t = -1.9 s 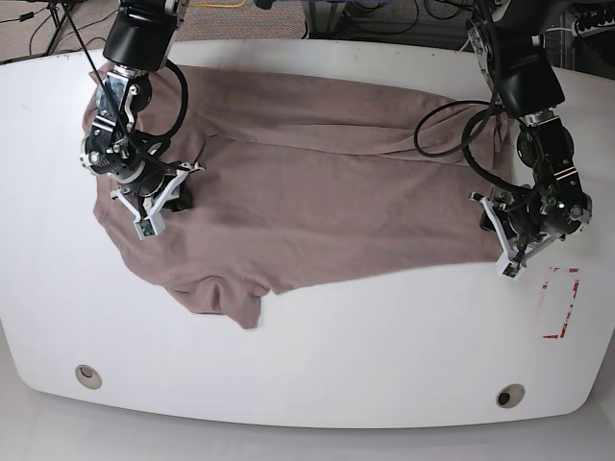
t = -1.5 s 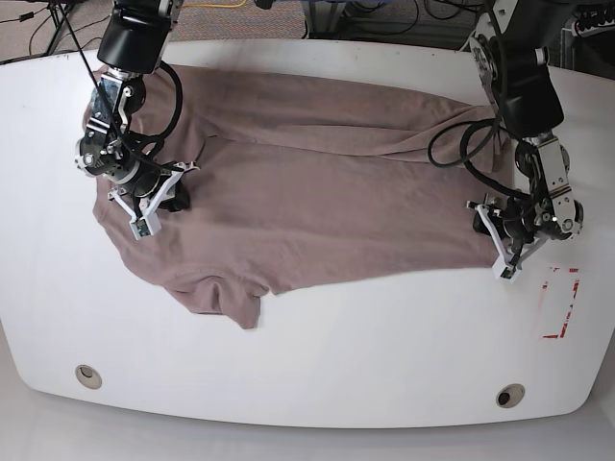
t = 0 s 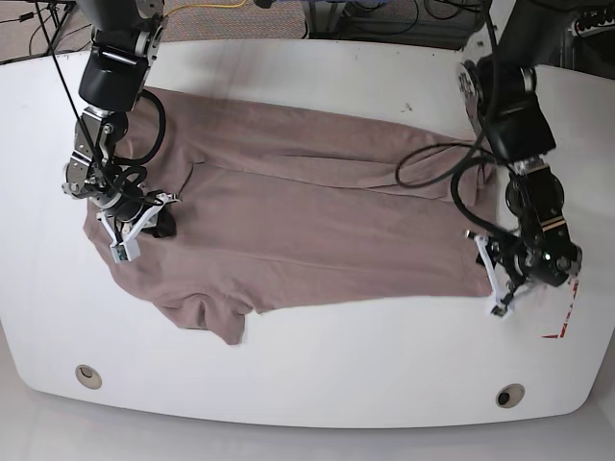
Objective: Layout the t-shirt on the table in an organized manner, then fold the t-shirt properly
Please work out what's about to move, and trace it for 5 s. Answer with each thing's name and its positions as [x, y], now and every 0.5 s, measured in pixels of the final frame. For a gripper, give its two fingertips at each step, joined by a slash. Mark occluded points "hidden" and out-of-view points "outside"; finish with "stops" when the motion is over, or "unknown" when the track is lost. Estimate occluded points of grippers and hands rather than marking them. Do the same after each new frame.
mauve t-shirt: [281, 208] [281, 208] [281, 208] [281, 208] [281, 208] [281, 208] [281, 208] [283, 206] [290, 197] [298, 192] [295, 195]
robot's left gripper: [498, 275]/[481, 267] [498, 223]/[468, 201] [491, 182]/[462, 159] [480, 182]/[452, 158] [468, 173]/[442, 148] [457, 164]/[455, 162] [459, 170]/[457, 168] [476, 129]/[475, 128] [489, 68]/[488, 66] [493, 28]/[491, 26] [499, 51]/[498, 49]

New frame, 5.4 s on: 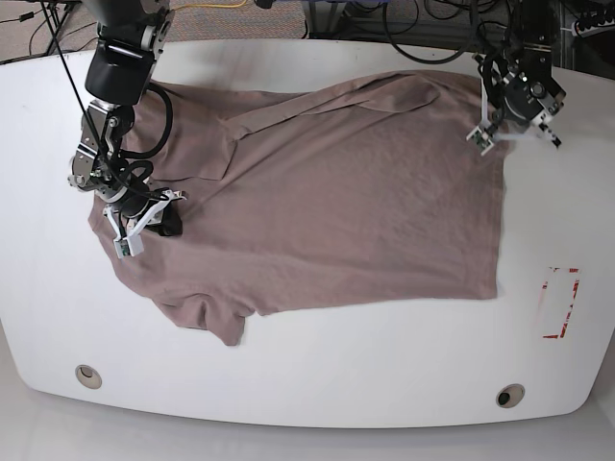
robot's left gripper: [505, 113]/[503, 112] [516, 187]/[514, 186] [518, 204]/[516, 203] [526, 215]/[512, 202] [524, 259]/[499, 240] [513, 213]/[490, 193] [503, 168]/[483, 154] [498, 169]/[478, 156] [498, 171]/[478, 157] [531, 164]/[510, 154] [536, 163]/[514, 153]
robot's right gripper: [175, 229]/[171, 229] [182, 230]/[178, 230] [182, 230]/[178, 230] [177, 229]/[173, 229] [161, 228]/[123, 235] [149, 188]/[104, 201] [131, 149]/[87, 154] [142, 138]/[100, 139] [134, 122]/[92, 123] [140, 106]/[99, 107] [130, 105]/[108, 103]

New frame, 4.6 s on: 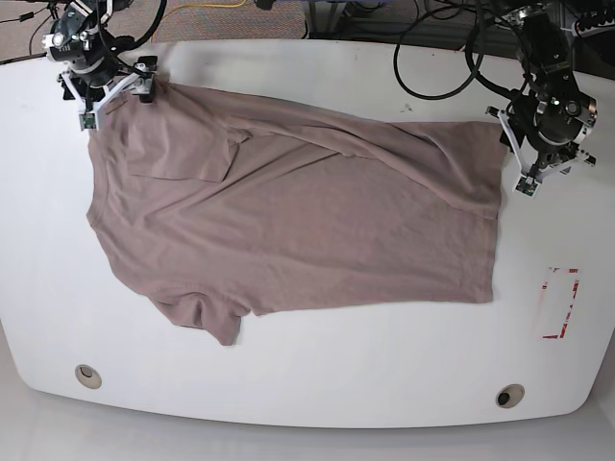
mauve t-shirt: [286, 206] [284, 205] [283, 205] [283, 205] [285, 203] [295, 192] [305, 177] [311, 167] stops
robot's left gripper: [535, 164]/[514, 153] [534, 162]/[512, 153] [507, 159]/[486, 149] [498, 147]/[477, 137] [496, 151]/[477, 142] [496, 132]/[494, 131] [514, 104]/[512, 102] [527, 93]/[524, 91] [538, 102]/[518, 90] [551, 120]/[529, 105] [574, 152]/[551, 136]
robot's right gripper: [144, 103]/[102, 103] [126, 106]/[112, 105] [122, 105]/[115, 105] [122, 105]/[115, 105] [122, 105]/[115, 104] [122, 105]/[116, 104] [116, 88]/[109, 88] [116, 85]/[110, 85] [120, 84]/[105, 84] [126, 94]/[93, 95] [147, 138]/[114, 142]

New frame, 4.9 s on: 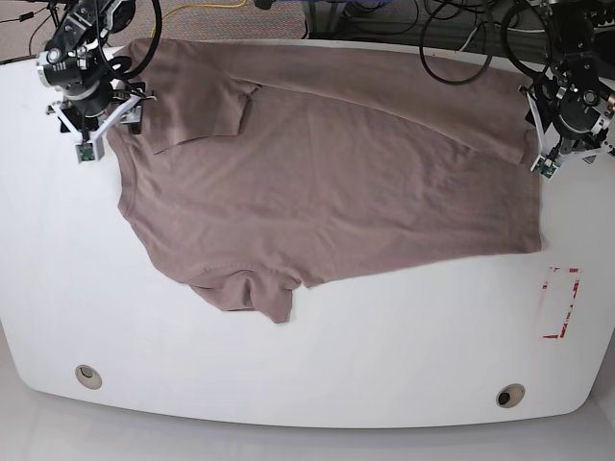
robot's left gripper: [567, 149]/[545, 134] [599, 155]/[576, 142] [590, 153]/[567, 141] [591, 153]/[568, 141] [591, 153]/[567, 140] [590, 152]/[567, 140] [590, 152]/[567, 140] [590, 152]/[567, 140] [589, 150]/[566, 137] [582, 152]/[559, 139] [581, 152]/[559, 139]
robot's right gripper: [134, 132]/[101, 134] [171, 135]/[138, 140] [191, 128]/[159, 134] [196, 126]/[167, 132] [182, 132]/[180, 132] [169, 134]/[168, 135] [173, 131]/[160, 135] [173, 132]/[172, 132] [165, 143]/[164, 144] [159, 167]/[158, 167] [166, 179]/[157, 181]

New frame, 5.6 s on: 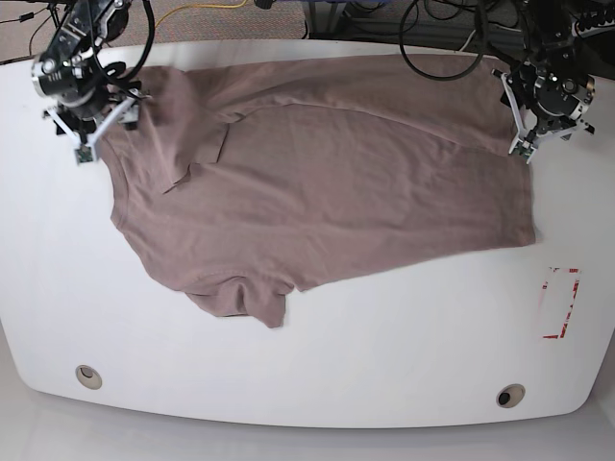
robot's left gripper: [543, 124]/[521, 110] [523, 116]/[500, 105] [537, 114]/[515, 102] [548, 120]/[525, 107] [555, 165]/[531, 152] [567, 249]/[542, 239] [555, 262]/[532, 254] [551, 246]/[528, 238] [554, 247]/[530, 239] [547, 258]/[524, 251] [541, 237]/[514, 231]
robot's right gripper: [137, 133]/[102, 138] [121, 107]/[109, 107] [119, 113]/[111, 112] [118, 109]/[110, 108] [116, 126]/[107, 127] [141, 208]/[115, 212] [168, 277]/[143, 280] [167, 288]/[146, 287] [182, 279]/[161, 277] [179, 275]/[178, 275] [180, 272]/[179, 272]

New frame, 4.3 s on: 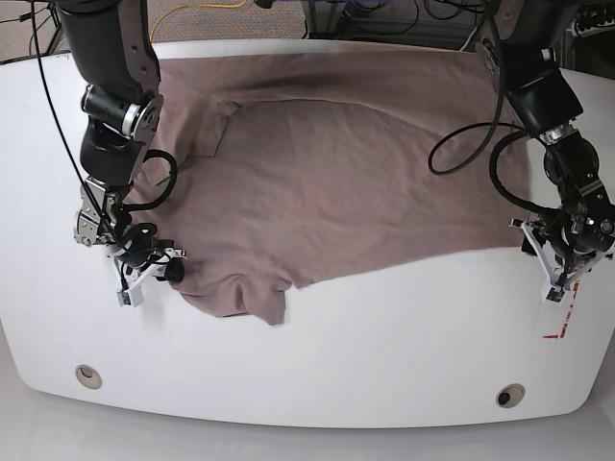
mauve t-shirt: [307, 169] [308, 169] [308, 169] [308, 169] [308, 170] [305, 174] [302, 176] [299, 168] [298, 147] [297, 139] [295, 132]
robot's left gripper: [553, 258]/[530, 251] [543, 247]/[522, 242] [542, 240]/[513, 233] [532, 243]/[503, 238] [518, 242]/[516, 242] [499, 260]/[497, 259] [502, 283]/[500, 282] [513, 273]/[510, 272] [513, 233]/[511, 231] [508, 185]/[506, 184] [507, 177]/[505, 175]
robot's right gripper: [181, 276]/[171, 275] [180, 274]/[179, 274] [181, 272]/[180, 272] [181, 272]/[180, 272] [180, 272]/[179, 272] [168, 268]/[167, 268] [140, 267]/[139, 267] [118, 253]/[117, 254] [107, 220]/[106, 220] [117, 181]/[116, 181] [114, 165]/[112, 165]

